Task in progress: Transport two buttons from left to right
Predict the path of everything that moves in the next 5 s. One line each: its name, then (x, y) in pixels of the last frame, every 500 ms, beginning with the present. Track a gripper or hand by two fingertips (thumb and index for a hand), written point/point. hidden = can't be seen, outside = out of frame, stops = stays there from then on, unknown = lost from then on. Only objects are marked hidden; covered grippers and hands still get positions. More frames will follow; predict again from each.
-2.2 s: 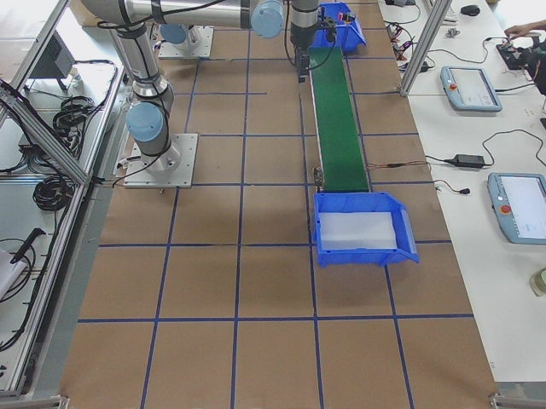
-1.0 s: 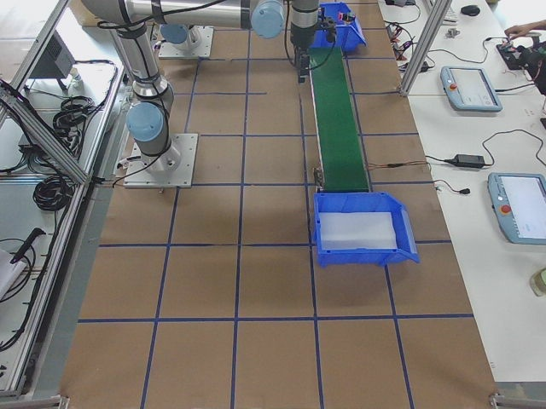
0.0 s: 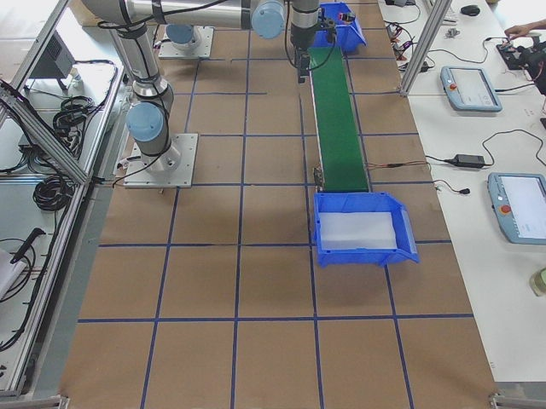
red push button: (346, 16) (346, 16) (346, 16) (346, 16) (346, 16) (346, 16) hidden hidden hidden (340, 43) (338, 53)
right gripper: outside (352, 14)/(353, 9) (352, 17)/(352, 11) (351, 20)/(352, 14) (351, 20)/(352, 14) (351, 20)/(352, 14) outside outside outside (345, 44)/(346, 39) (343, 47)/(344, 41)

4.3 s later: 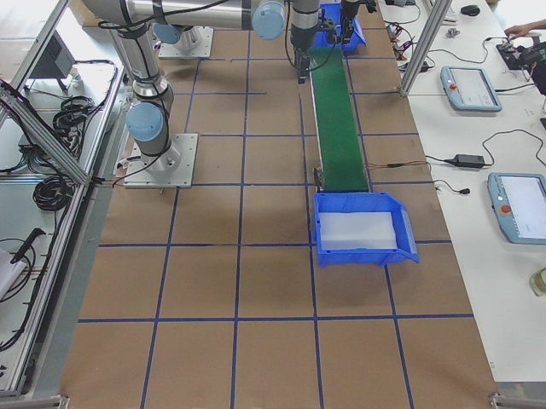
red push button: (340, 39) (339, 49) (337, 58) (337, 62) (337, 63) (337, 65) (338, 67) (339, 69) (339, 70) stops

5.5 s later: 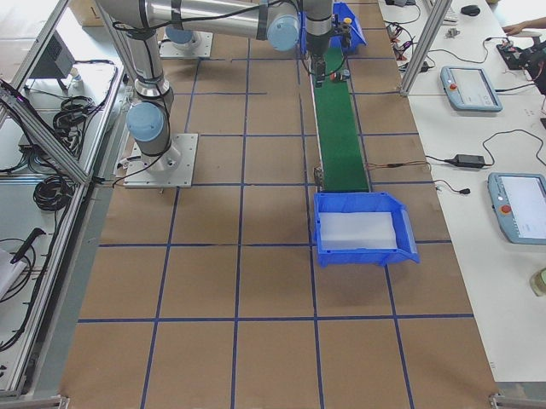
red push button: (340, 76) (340, 78) (340, 79) (340, 81) (341, 84) (342, 87) (346, 93) (350, 99) (353, 121) (354, 156) (354, 185)
left gripper: (318, 88)/(319, 81) (329, 86)/(329, 80) (339, 85)/(339, 78) (347, 84)/(347, 78) (351, 86)/(351, 80) (353, 91)/(353, 85) (356, 97)/(356, 91) (359, 103)/(359, 97) (363, 124)/(361, 118) (366, 158)/(364, 151) (366, 188)/(364, 180)
right gripper: outside outside outside outside outside outside outside (353, 20)/(353, 14) (351, 19)/(351, 14) (346, 18)/(347, 13) (342, 16)/(344, 12)

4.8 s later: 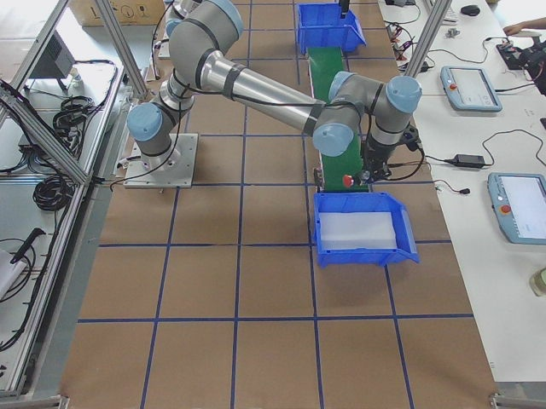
red push button: (356, 179) (351, 198) (347, 213) (346, 221) (346, 226) (346, 228) stops
left gripper: (368, 181)/(366, 174) (363, 201)/(361, 193) (359, 217)/(357, 209) (357, 225)/(355, 217) (357, 229)/(355, 222) (357, 232)/(355, 223) (358, 233)/(355, 223) (359, 227)/(357, 217) (368, 185)/(366, 174) (377, 142)/(376, 132) (369, 105)/(369, 96)
right gripper: (343, 17)/(345, 13) (341, 14)/(344, 10) (338, 12)/(341, 8) (332, 11)/(335, 7) (328, 14)/(338, 10) (325, 20)/(343, 16) (324, 22)/(343, 22) (324, 24)/(343, 23) (323, 24)/(341, 23) (321, 24)/(340, 23) outside

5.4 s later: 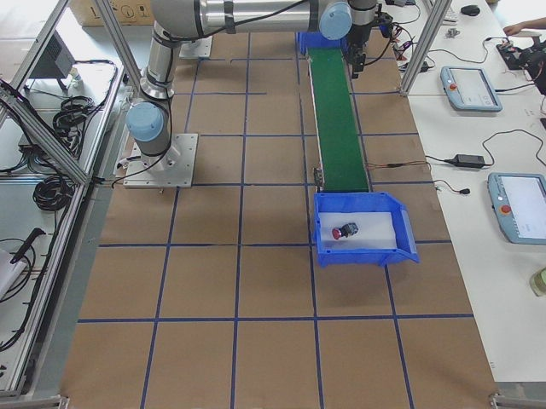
yellow push button: hidden hidden hidden hidden hidden hidden hidden hidden (328, 43) (328, 51) (328, 56)
left gripper: (354, 78)/(355, 71) (335, 73)/(336, 66) (318, 73)/(319, 66) (309, 75)/(310, 69) (306, 76)/(308, 70) (304, 76)/(306, 70) (300, 75)/(302, 69) stops
right gripper: outside outside (328, 25)/(345, 26) (328, 25)/(343, 26) (327, 24)/(341, 25) (326, 23)/(339, 23) (325, 18)/(336, 19) (325, 28)/(335, 30) (325, 40)/(335, 43) (327, 34)/(341, 28) outside

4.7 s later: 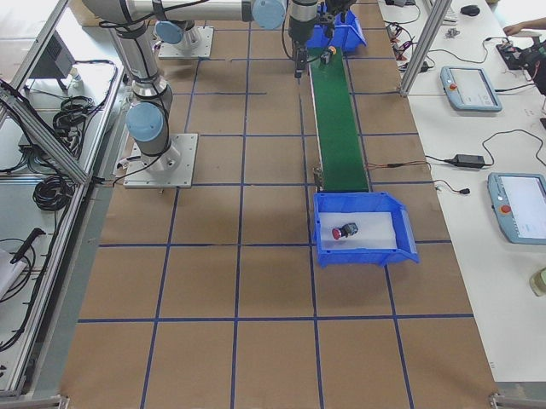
yellow push button: (328, 55) (328, 56) (329, 58) (329, 60) (330, 63) (330, 65) (331, 67) (331, 69) (331, 71) stops
left gripper: (298, 78)/(299, 72) (298, 79)/(300, 73) (298, 79)/(300, 73) (299, 79)/(300, 73) (299, 80)/(301, 74) (299, 80)/(301, 74) (299, 80)/(301, 74) (299, 80)/(300, 74) (301, 80)/(302, 74) (306, 81)/(309, 75) (312, 84)/(319, 78)
human hand: (508, 35)/(503, 30) (496, 28)/(490, 22) (485, 21)/(478, 14) (473, 15)/(465, 6) (473, 14)/(464, 7) (473, 14)/(463, 8) (473, 14)/(463, 8) (473, 14)/(463, 8) (473, 14)/(463, 7) (473, 14)/(464, 7) outside

